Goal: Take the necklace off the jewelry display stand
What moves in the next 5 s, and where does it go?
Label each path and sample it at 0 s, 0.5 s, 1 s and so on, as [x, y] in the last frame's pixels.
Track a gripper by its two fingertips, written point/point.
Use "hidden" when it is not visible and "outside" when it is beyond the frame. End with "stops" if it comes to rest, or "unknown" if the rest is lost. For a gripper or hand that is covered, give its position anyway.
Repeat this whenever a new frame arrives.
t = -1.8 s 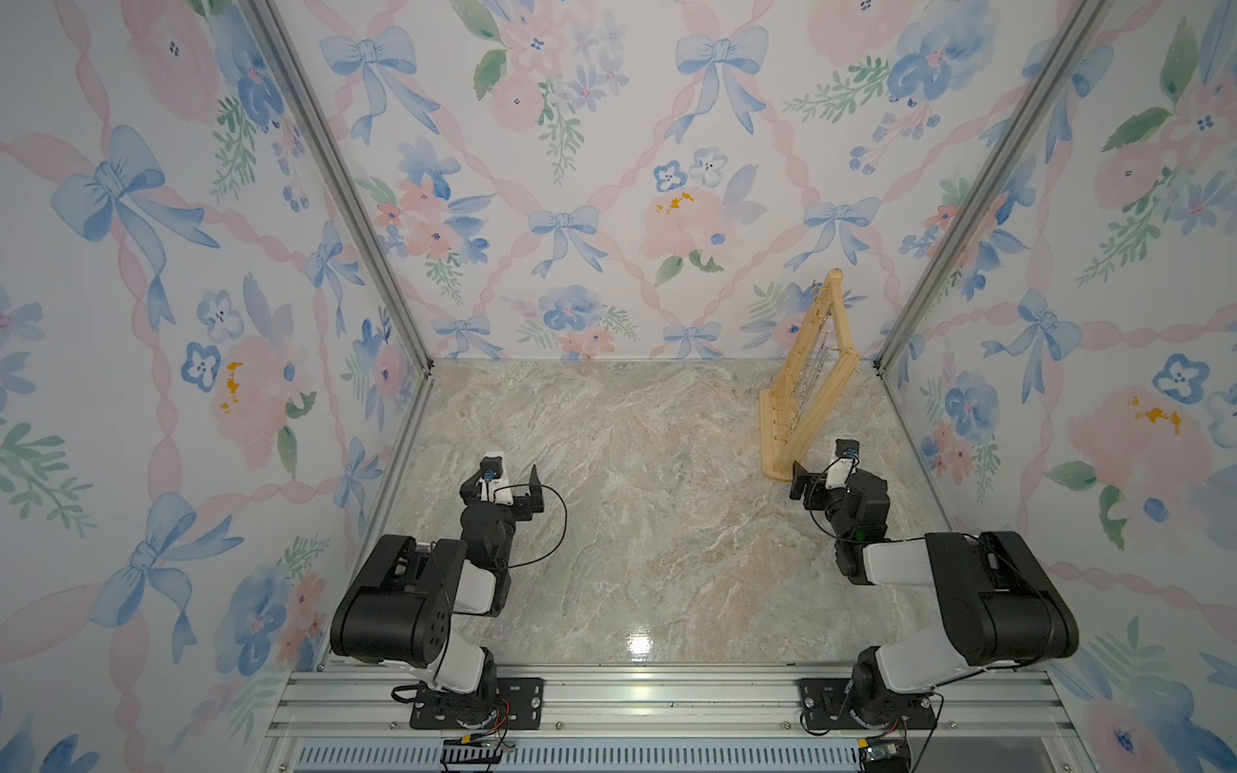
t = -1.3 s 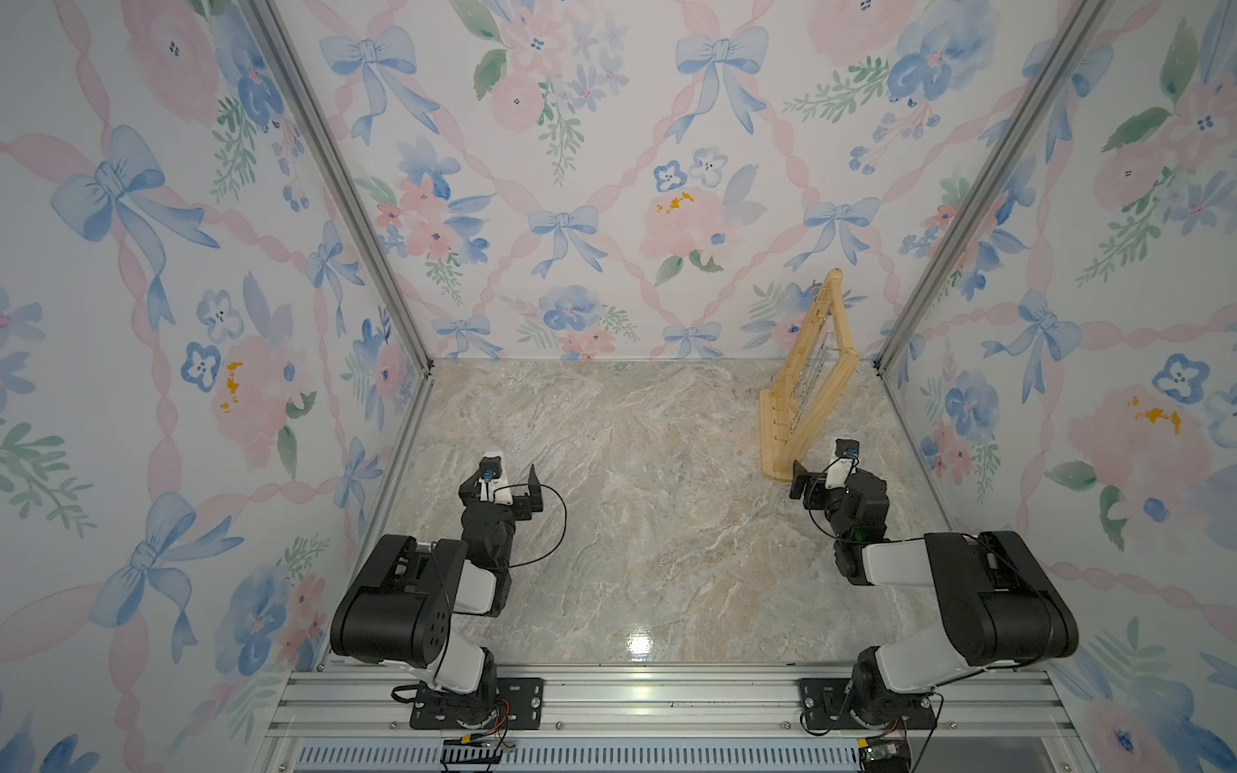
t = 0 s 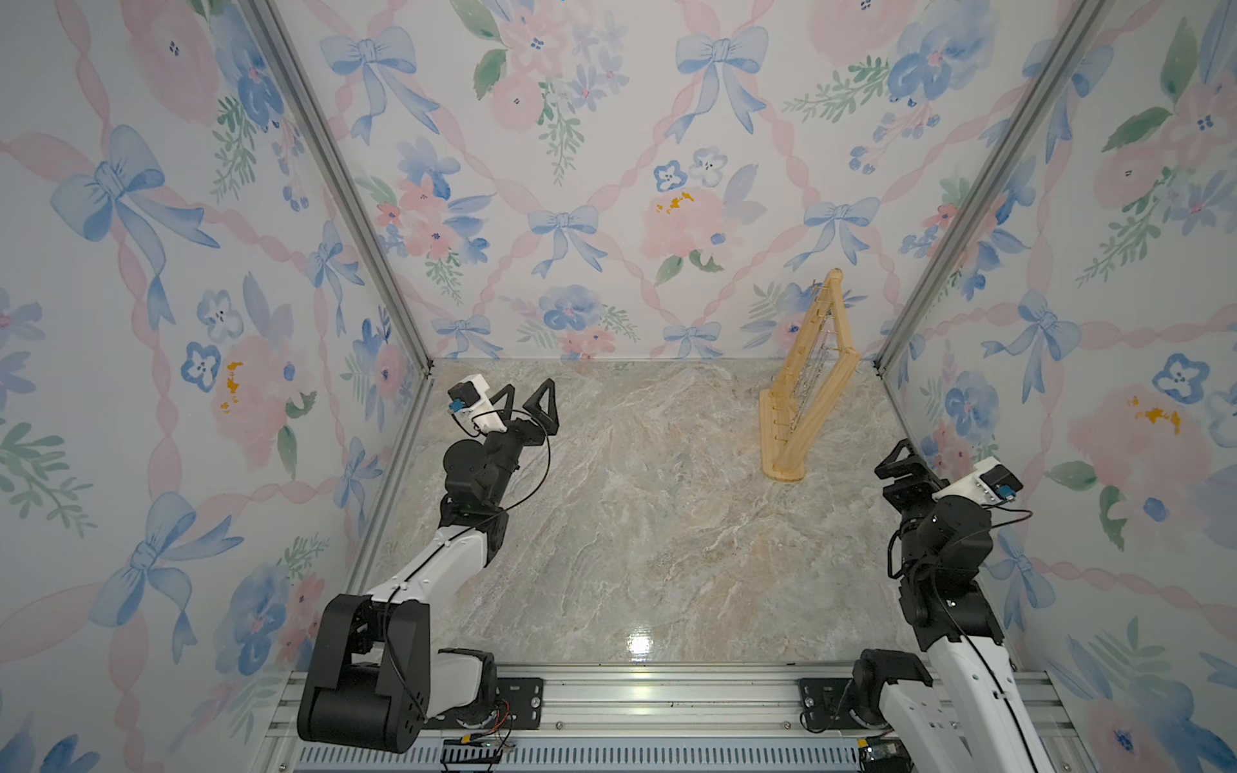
wooden jewelry display stand: [804, 383] [804, 383] [804, 383] [804, 383] [804, 383] [800, 380] [795, 377] [782, 376] [740, 381] [698, 386] [659, 383]
thin chain necklace: [816, 379] [816, 379] [816, 379] [816, 379] [816, 379] [814, 376] [813, 373] [803, 373] [761, 384] [719, 394] [680, 386]
robot's left gripper: [515, 387]/[554, 383] [590, 379]/[636, 384] [597, 417]/[644, 426] [600, 420]/[647, 430] [606, 422]/[652, 432] [607, 421]/[653, 432] [607, 421]/[653, 433] [607, 421]/[653, 433] [606, 420]/[652, 432] [587, 414]/[636, 422] [544, 405]/[595, 404]
robot's right gripper: [902, 441]/[938, 478] [812, 407]/[871, 420] [793, 389]/[851, 398] [847, 372]/[893, 390] [832, 361]/[864, 373] [832, 348]/[857, 355] [829, 348]/[847, 352] [830, 346]/[844, 347] [793, 350]/[806, 348] [728, 359]/[739, 351] [689, 354]/[697, 345]

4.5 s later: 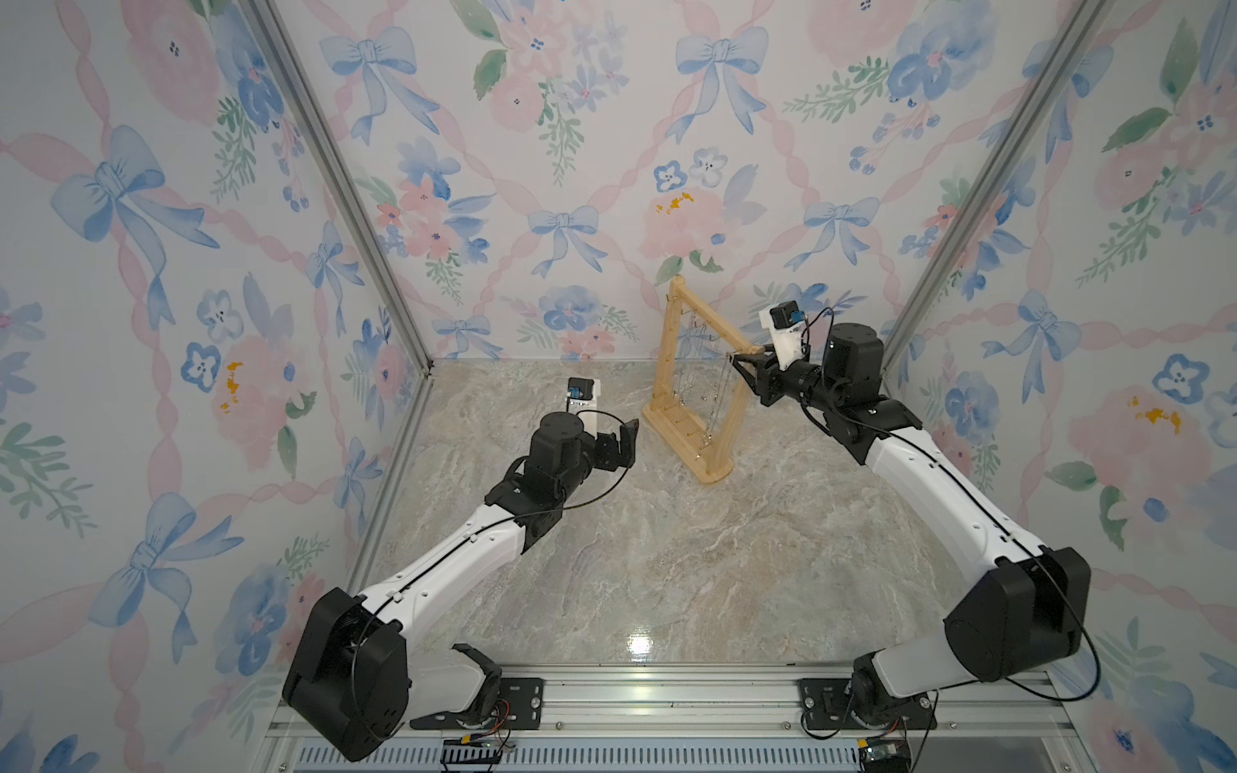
wooden jewelry display stand: [698, 386] [659, 383] stops
thin chain necklace: [719, 394] [680, 386] [678, 386] [678, 386] [678, 386] [678, 386] [678, 386] [680, 385] [683, 383] [686, 381] [692, 373]
robot's left gripper: [587, 414]/[636, 422] [544, 405]/[595, 404] [536, 406]/[587, 402] [536, 406]/[586, 401] [537, 406]/[588, 402] [550, 413]/[591, 407] [598, 448]/[612, 444] [635, 470]/[636, 470] [650, 478]/[651, 478] [666, 475]/[667, 474] [688, 463]/[688, 462]
robot's right gripper: [729, 359]/[739, 351] [689, 354]/[697, 345] [675, 362]/[690, 345] [684, 362]/[702, 343] [698, 366]/[722, 344] [751, 379]/[784, 363] [769, 421]/[785, 428] [751, 426]/[763, 433] stops

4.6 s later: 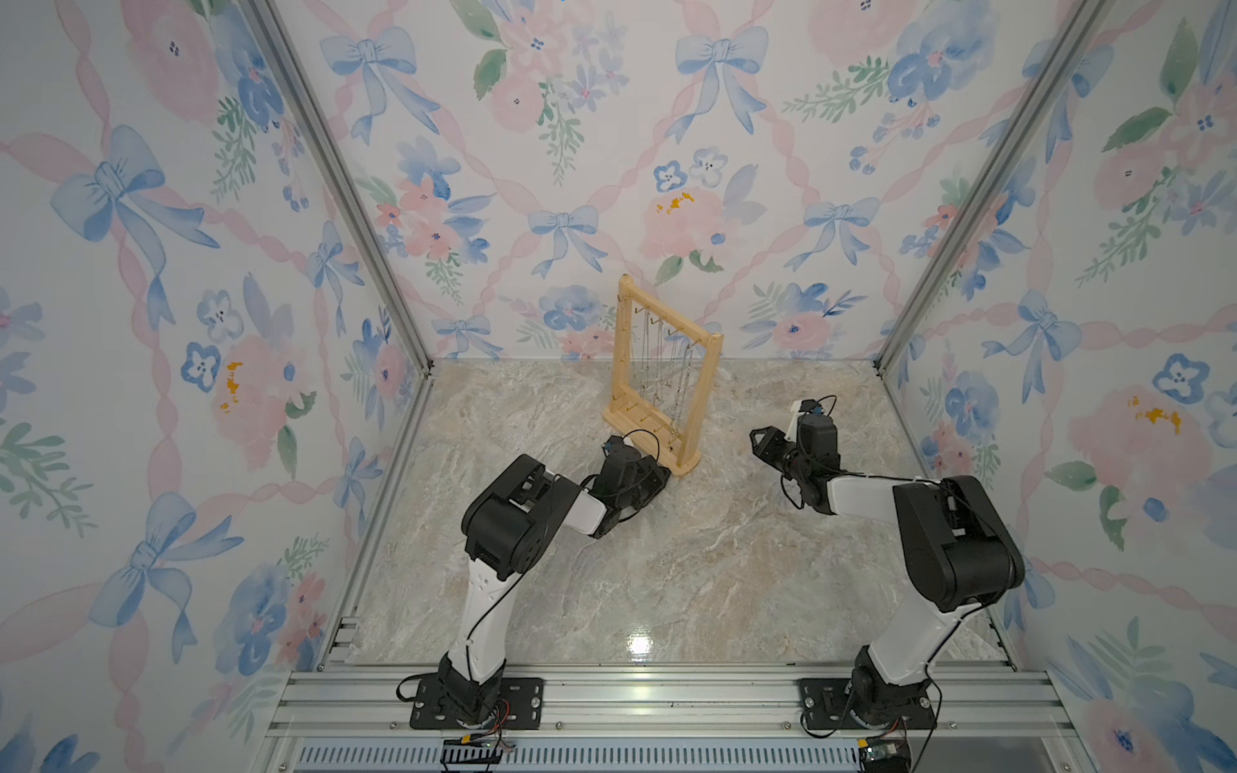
wooden jewelry display stand: [661, 379] [664, 373] [666, 369] [667, 367] [667, 367] [667, 366] [668, 361] stops
thin chain necklace: [686, 381] [693, 371] [698, 364] [700, 361] [700, 361] [701, 360] [705, 353] [708, 344] stops
robot's left gripper: [670, 472]/[670, 472] [692, 461]/[693, 461] [707, 449]/[708, 448] [698, 461]/[698, 461] [679, 456]/[680, 456] [670, 454]/[671, 454] [677, 446]/[678, 446] [688, 437]/[689, 436] [690, 434]/[691, 434] [691, 447]/[700, 447] [648, 421]/[696, 426]
robot's right gripper: [752, 433]/[764, 440] [758, 432]/[769, 440] [764, 433]/[775, 441] [763, 433]/[775, 442] [761, 433]/[774, 442] [761, 434]/[774, 442] [762, 434]/[775, 442] [762, 433]/[776, 443] [762, 433]/[776, 443] [761, 433]/[776, 443] [772, 439]/[788, 449]

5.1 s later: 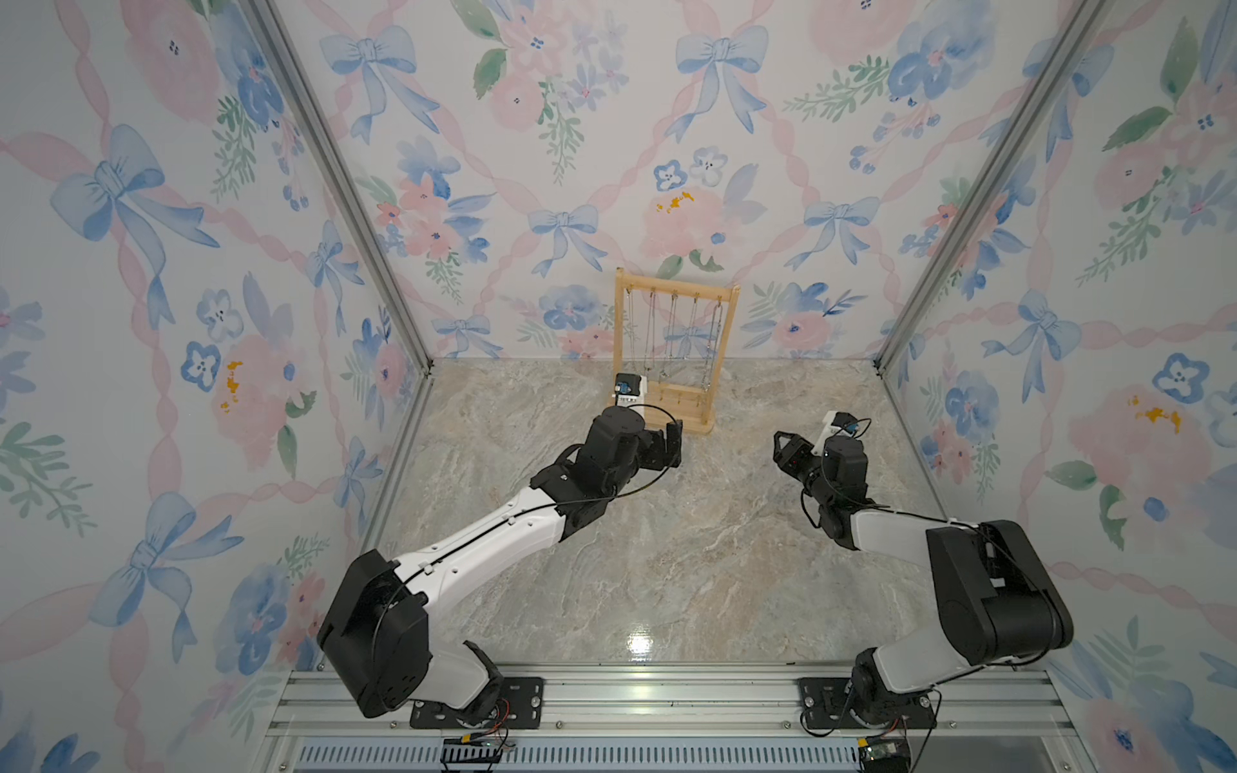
robot's left gripper: [628, 418]/[678, 424] [545, 431]/[600, 434] [542, 429]/[597, 432] [546, 430]/[601, 434] [551, 431]/[605, 437] [554, 432]/[608, 438] stops
robot's right gripper: [776, 435]/[793, 445] [746, 402]/[771, 406] [698, 335]/[730, 335] [714, 319]/[741, 322] [708, 328]/[730, 329] [707, 326]/[727, 326] [703, 320]/[719, 320] [710, 318]/[713, 318] stops

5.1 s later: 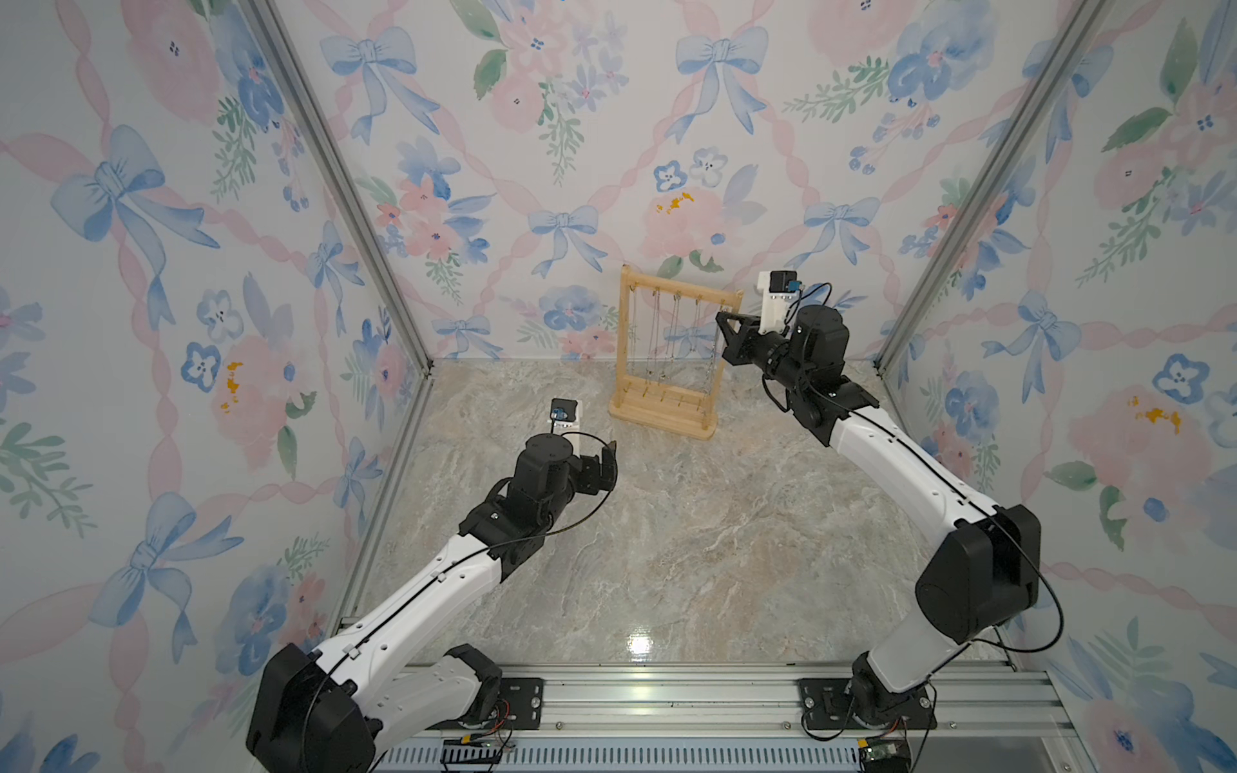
thin chain necklace: [711, 348] [707, 348] [702, 371] [694, 414] [697, 436] [700, 447] [709, 446] [717, 444] [723, 443] [698, 450] [630, 473]
robot's left gripper: [562, 437]/[614, 444] [563, 437]/[614, 444] [565, 436]/[616, 446] [609, 434]/[651, 459] [656, 443]/[687, 476] [695, 420]/[721, 449] [718, 430]/[733, 448] [727, 445]/[734, 454] [730, 449]/[731, 450] [694, 463]/[695, 464] [633, 500]/[634, 500]
robot's right gripper: [720, 315]/[720, 315] [717, 311]/[718, 311] [710, 328]/[711, 328] [705, 371]/[705, 371] [708, 394]/[708, 393] [710, 399]/[710, 399] [717, 402]/[718, 402] [725, 399]/[726, 398] [726, 400]/[727, 399] [703, 411]/[703, 411] [633, 439]/[633, 439]

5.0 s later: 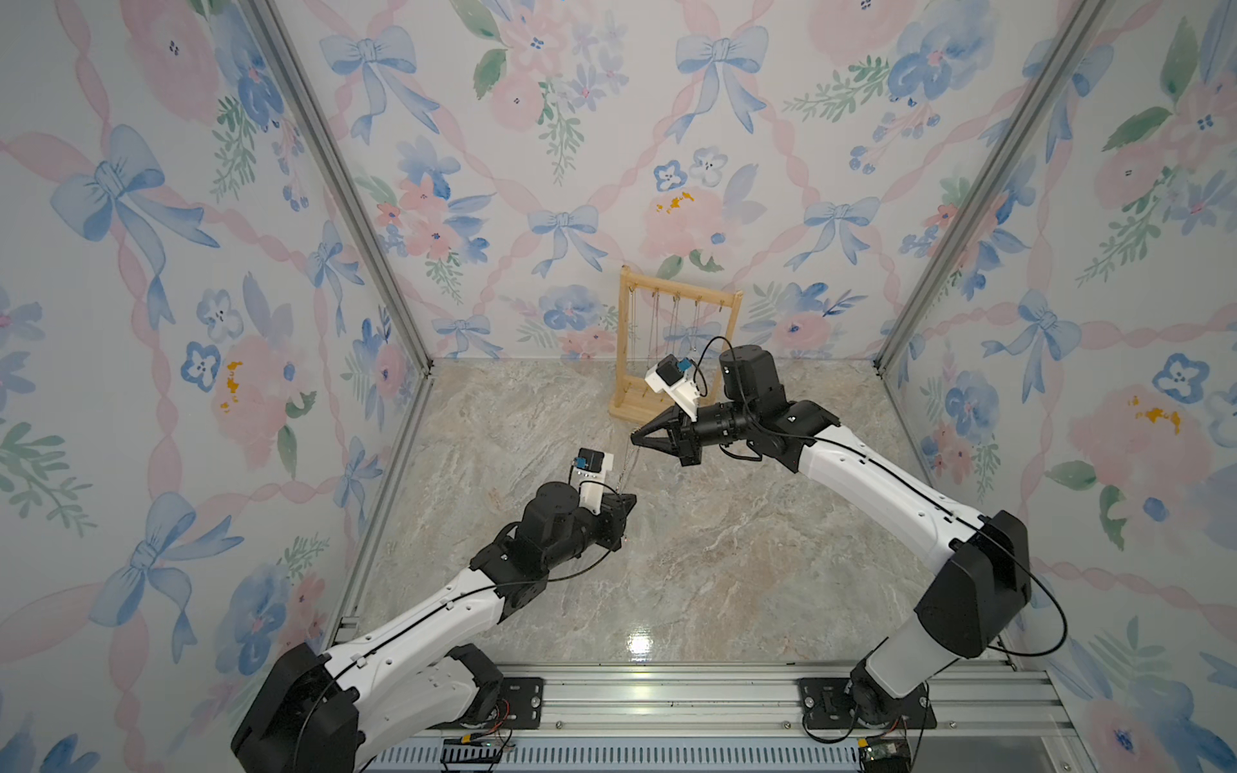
thin chain necklace: [630, 473] [591, 514] [588, 530] [595, 520] [598, 518] stops
robot's left gripper: [633, 500]/[634, 500] [599, 538]/[600, 538] [584, 552]/[586, 551] [585, 542]/[587, 542] [586, 541]/[588, 540] [579, 540]/[593, 538] [594, 529]/[602, 528] [599, 531]/[604, 530] [593, 536]/[598, 535] stops
robot's right gripper: [633, 439]/[633, 439] [592, 479]/[592, 479] [590, 493]/[591, 492] [597, 483]/[597, 483] [602, 483]/[602, 483] [602, 481]/[603, 480] [606, 479]/[606, 478] [609, 476]/[610, 476] stops

